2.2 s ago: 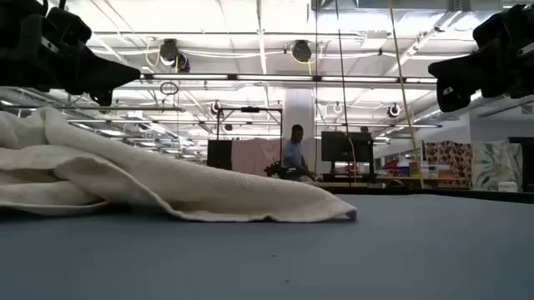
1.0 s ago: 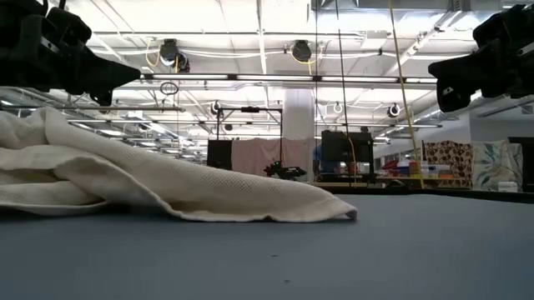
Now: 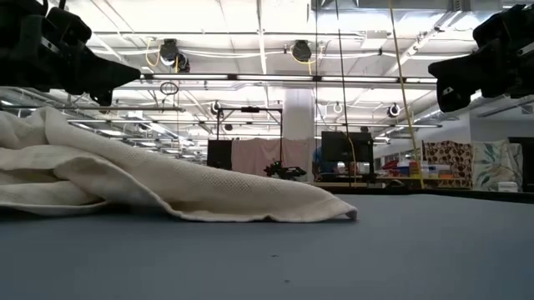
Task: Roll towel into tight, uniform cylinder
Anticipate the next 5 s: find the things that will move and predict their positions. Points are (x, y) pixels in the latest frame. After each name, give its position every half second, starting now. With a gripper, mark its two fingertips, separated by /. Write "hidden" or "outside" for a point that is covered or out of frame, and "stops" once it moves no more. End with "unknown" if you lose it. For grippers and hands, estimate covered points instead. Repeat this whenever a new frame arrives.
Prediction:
robot's left gripper: (138, 77)/(138, 77) (138, 77)/(138, 77) (138, 77)/(138, 77) (138, 77)/(138, 77) (138, 77)/(138, 77) (138, 75)/(138, 75) (132, 13)/(131, 13) outside outside (175, 30)/(175, 30) (177, 70)/(177, 70)
robot's right gripper: (430, 68)/(430, 68) (430, 68)/(430, 68) (430, 68)/(430, 68) (430, 68)/(430, 68) (430, 68)/(430, 68) (430, 68)/(430, 68) (430, 67)/(430, 67) (430, 67)/(430, 67) (418, 74)/(418, 74) outside (407, 32)/(407, 32)

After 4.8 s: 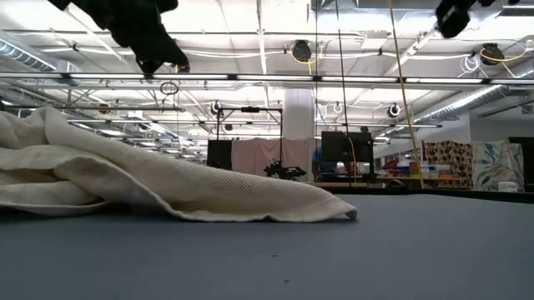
cream woven towel: (138, 177) (138, 177) (138, 177) (138, 177) (138, 169) (142, 151) (146, 142) (147, 148) (149, 150) (152, 149) (143, 142)
robot's left gripper: (185, 64)/(185, 64) (166, 66)/(166, 66) (150, 137)/(150, 137) (197, 154)/(196, 150) (216, 107)/(213, 92) (208, 62)/(199, 48) (269, 4)/outside (290, 53)/(295, 42) (311, 84)/(316, 78) (313, 76)/(313, 75) (280, 46)/(281, 46)
robot's right gripper: outside (394, 77)/(394, 77) (390, 149)/(380, 153) (351, 212)/(334, 212) (341, 208)/(339, 208) (351, 64)/(350, 65) (329, 21)/(328, 22) (322, 34)/(322, 36) (335, 30)/(334, 32) (352, 42)/(350, 45) (351, 71)/(347, 86)

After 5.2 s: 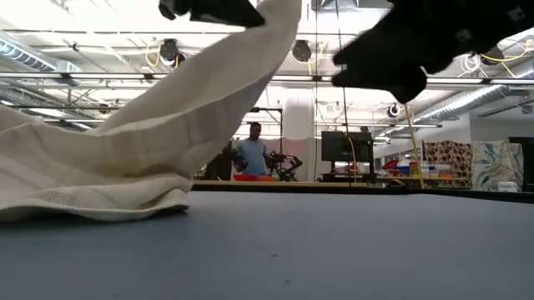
cream woven towel: (136, 138) (136, 137) (144, 140) (163, 145) (164, 150) (165, 155) (162, 145) (159, 136) (156, 146) (158, 144) (184, 150)
robot's left gripper: (262, 24)/(262, 24) (261, 22)/(262, 21) (262, 22)/(263, 21) outside (267, 10)/(269, 1) (307, 78)/(313, 81) (234, 127)/(232, 128) (195, 45)/(194, 45) (206, 53)/(206, 54) (207, 54)/(207, 54) (187, 42)/(187, 43)
robot's right gripper: (326, 54)/(326, 76) (274, 58)/(278, 83) (263, 70)/(264, 74) (320, 87)/(320, 87) (319, 82)/(319, 82) (325, 79)/(325, 79) (328, 72)/(328, 72) (328, 58)/(328, 59) (313, 136)/(316, 146) (275, 131)/(285, 142) (331, 68)/(331, 68)

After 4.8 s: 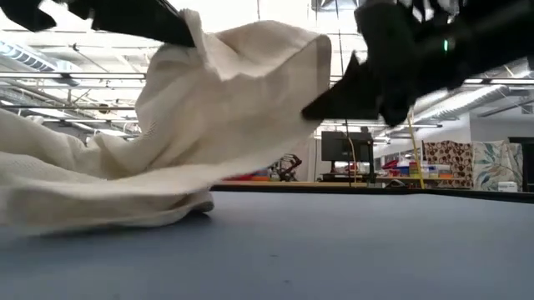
cream woven towel: (160, 142) (219, 163) (234, 150) (236, 153) (236, 154) (236, 154) (235, 155) (242, 162) (249, 172) (242, 186) (242, 185)
robot's left gripper: (199, 39)/(198, 39) (208, 74)/(207, 74) (277, 35)/(277, 35) (296, 60)/(297, 59) (294, 65)/(295, 63) (294, 65)/(295, 64) (289, 74)/(290, 73) (182, 98)/(180, 90) (72, 139)/(67, 140) (147, 163)/(147, 163) (198, 100)/(198, 101)
robot's right gripper: (304, 107)/(305, 108) (347, 82)/(348, 83) (413, 119)/(409, 122) (504, 37)/(474, 54) (443, 64)/(417, 65) (340, 41)/(336, 36) (355, 39)/(355, 39) (428, 76)/(428, 76) (478, 69)/(477, 69) (496, 208)/(495, 208) (490, 175)/(490, 175)

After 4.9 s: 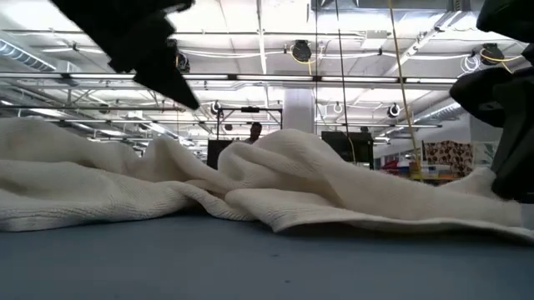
cream woven towel: (242, 186) (244, 182) (247, 178) (246, 175) (241, 172) stops
robot's left gripper: (197, 106)/(197, 106) (279, 33)/(282, 22) (405, 89)/(438, 80) (437, 124)/(442, 125) (360, 69)/(361, 69) (310, 54)/(310, 55) (303, 69)/(303, 69) (340, 42)/(340, 43) (336, 41)/(336, 42) (339, 41)/(339, 41) (350, 31)/(351, 31)
robot's right gripper: (498, 189)/(498, 189) (450, 133)/(449, 133) (462, 102)/(459, 102) (464, 96)/(460, 97) (490, 160)/(473, 155) (461, 210)/(459, 210) (476, 236)/(476, 236) (510, 172)/(502, 172) (421, 163)/(417, 153) (384, 179)/(382, 170) (367, 176)/(367, 175)

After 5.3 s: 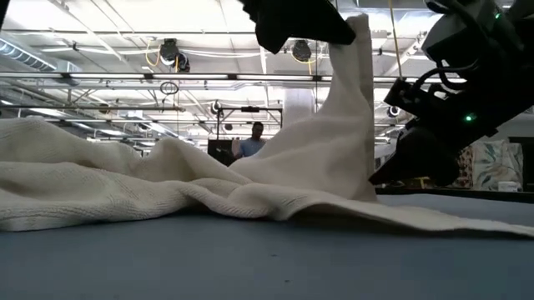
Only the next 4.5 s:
cream woven towel: (234, 172) (234, 183) (236, 161) (234, 169) (228, 175) (227, 177) (232, 173) (233, 174) (239, 177) (243, 173)
robot's left gripper: (352, 41)/(352, 41) (338, 84)/(338, 85) outside (357, 11)/(357, 12) (308, 51)/(308, 52) (313, 56)/(313, 56) (331, 38)/(331, 38) (343, 36)/(343, 36) (341, 58)/(341, 58) (374, 23)/(375, 23)
robot's right gripper: (370, 181)/(370, 180) (398, 201)/(397, 197) (373, 164)/(369, 164) (335, 171)/(336, 170) (348, 170)/(348, 170) (391, 228)/(391, 228) (400, 236)/(400, 236) (397, 225)/(397, 225) (427, 227)/(426, 227) (422, 221)/(421, 221)

